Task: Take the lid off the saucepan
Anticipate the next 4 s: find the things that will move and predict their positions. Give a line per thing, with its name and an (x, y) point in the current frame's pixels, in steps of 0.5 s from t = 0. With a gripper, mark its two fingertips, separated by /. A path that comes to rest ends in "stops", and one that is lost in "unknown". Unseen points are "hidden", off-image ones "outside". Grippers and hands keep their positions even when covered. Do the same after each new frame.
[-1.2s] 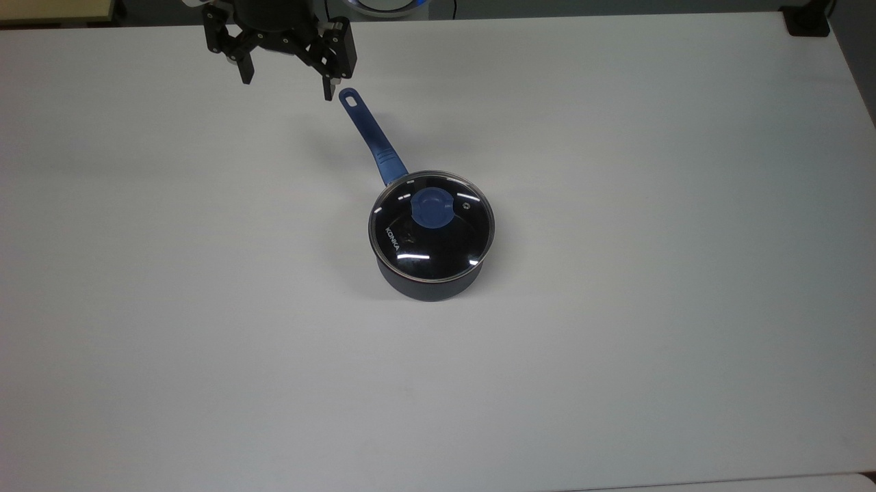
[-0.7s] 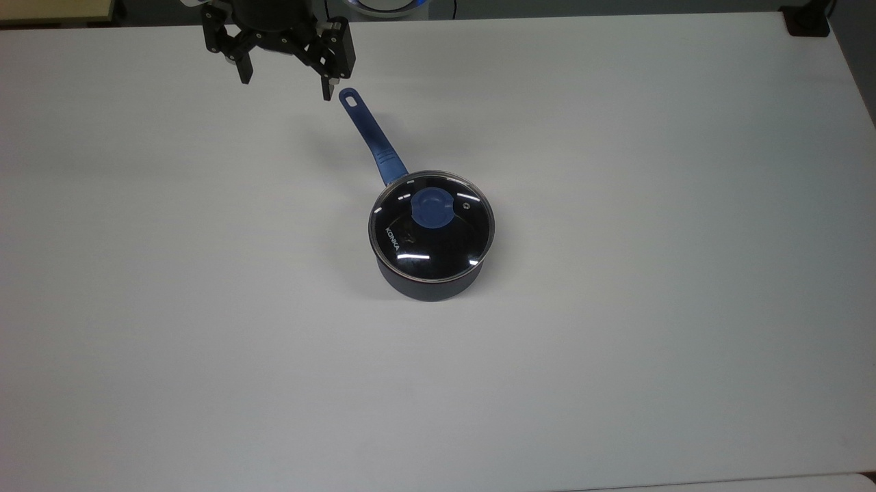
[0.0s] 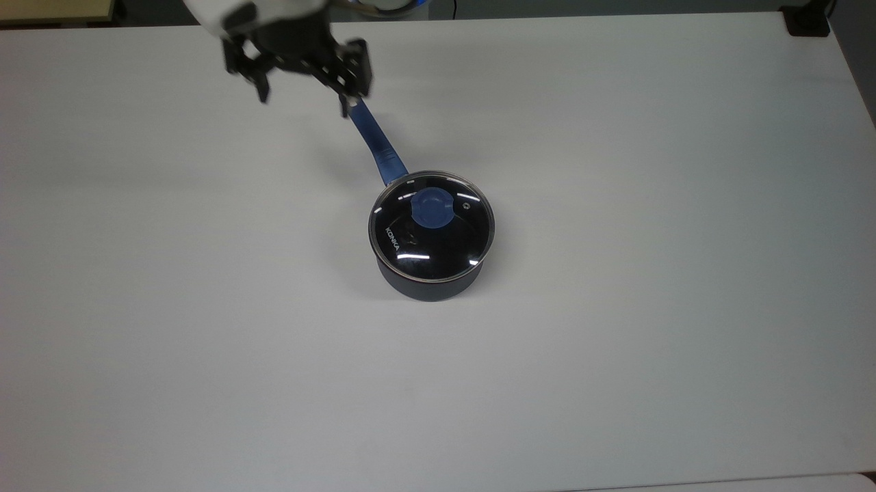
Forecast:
glass lid with blue knob: (431, 225) (431, 225) (431, 225) (433, 225) (425, 214) (358, 189) (258, 191) (200, 212) (200, 212)
gripper: (270, 101)/(343, 114) (376, 191)/(446, 193) (398, 213)/(464, 213) (413, 223)/(466, 223) (415, 219)/(457, 218) (335, 180)/(380, 180) (220, 180)/(262, 182) (173, 204)/(212, 208) (159, 202)/(218, 208)

